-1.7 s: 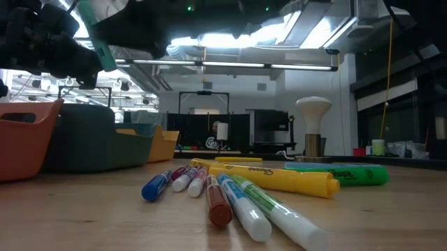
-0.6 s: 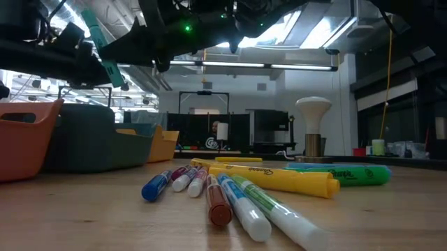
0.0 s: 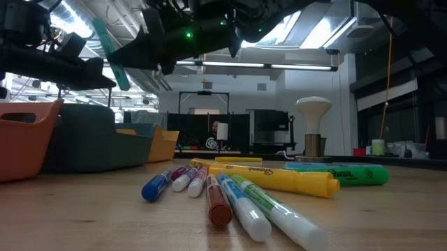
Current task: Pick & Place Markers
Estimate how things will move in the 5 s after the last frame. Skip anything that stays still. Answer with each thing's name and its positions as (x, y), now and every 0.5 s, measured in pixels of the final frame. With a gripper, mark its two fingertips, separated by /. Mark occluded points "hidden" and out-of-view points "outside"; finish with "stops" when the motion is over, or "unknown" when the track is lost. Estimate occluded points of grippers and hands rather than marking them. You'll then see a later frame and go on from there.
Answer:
teal highlighter: (111, 54) (112, 58) (110, 67) (107, 87) (108, 93) hidden hidden hidden hidden hidden hidden
robot's right gripper: (113, 60)/(115, 61) (113, 62)/(115, 63) (108, 71)/(110, 73) (107, 93)/(110, 94) (109, 95)/(112, 95) (109, 96)/(119, 98) (106, 88)/(117, 92) (107, 95)/(116, 99) (123, 101)/(129, 107) (190, 121)/(191, 128) (279, 125)/(275, 125)

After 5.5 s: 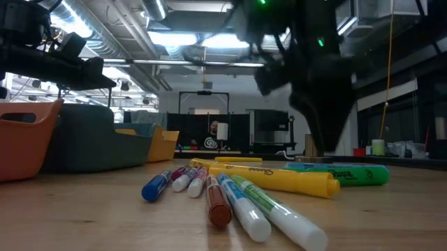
light blue highlighter: (325, 167) (325, 167) (325, 167) (324, 167) (311, 165) (269, 152) (223, 121) (179, 86) (159, 65) (139, 45) (117, 42)
robot's right gripper: (311, 167)/(305, 164) (321, 208)/(313, 200) (313, 208)/(307, 201) (309, 205)/(309, 203) (285, 188)/(287, 188) (241, 157)/(245, 158) (200, 122)/(204, 123) (165, 76)/(168, 79) (149, 33)/(152, 38) (141, 34)/(143, 39) (101, 38)/(104, 43)

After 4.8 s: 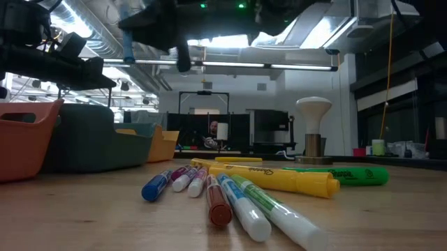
light blue highlighter: (126, 33) (103, 56) hidden hidden hidden hidden hidden hidden hidden hidden hidden
green highlighter: (339, 176) (339, 176) (339, 176) (339, 176) (339, 176) (339, 176) (339, 176) (339, 176) (339, 176) (335, 175) (306, 163)
robot's right gripper: (121, 30)/(123, 36) (94, 53)/(98, 57) (95, 67)/(106, 77) (95, 68)/(109, 81) (88, 36)/(92, 67) (170, 57)/(178, 102) (287, 119)/(283, 143) (307, 153)/(291, 154) (349, 204)/(325, 196) (337, 210)/(329, 206) (308, 190)/(304, 187)

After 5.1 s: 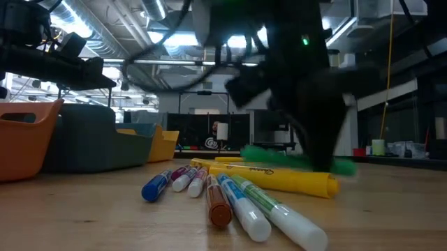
green highlighter: (299, 160) (248, 108) (196, 56) (163, 60) (129, 65) (109, 72) (109, 76) hidden hidden hidden hidden
robot's right gripper: (298, 176)/(295, 173) (267, 114)/(266, 115) (192, 75)/(194, 78) (139, 26)/(143, 30) (109, 44)/(114, 47) (110, 91)/(114, 91) (110, 92)/(115, 89) (110, 93)/(117, 88) (103, 86)/(118, 85) (96, 72)/(114, 80) (109, 65)/(125, 79)

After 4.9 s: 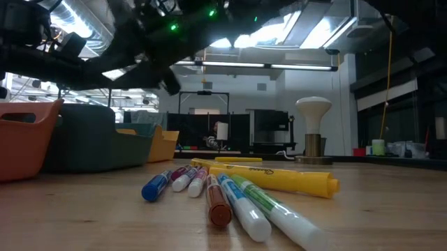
yellow highlighter: (217, 165) (217, 165) (217, 165) (217, 165) (218, 165) (228, 165) (229, 155) (227, 103) (159, 54) (133, 34) (131, 40)
robot's right gripper: (98, 69)/(115, 82) (167, 68)/(182, 82) (210, 113)/(230, 119) (192, 151)/(215, 154) (192, 174)/(215, 174) (209, 176)/(216, 176) (210, 174)/(215, 174) (205, 108)/(210, 110) (148, 51)/(152, 54) (128, 33)/(132, 37) (128, 39)/(131, 42)

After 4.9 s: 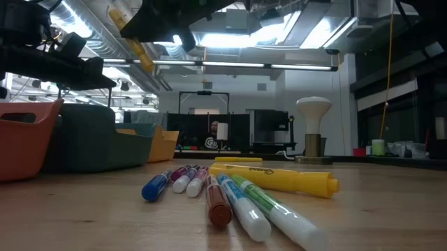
yellow highlighter: (131, 40) (130, 40) (135, 51) (140, 61) (146, 71) (127, 58) (101, 59) (97, 35) (110, 51) (119, 65) hidden
robot's right gripper: (127, 38)/(131, 41) (126, 41)/(129, 42) (131, 52)/(133, 52) (138, 65)/(139, 64) (137, 70)/(138, 69) (126, 63)/(126, 59) (97, 59)/(99, 53) (94, 34)/(97, 33) (107, 46)/(111, 52) (118, 57)/(122, 64) (107, 71)/(113, 80)

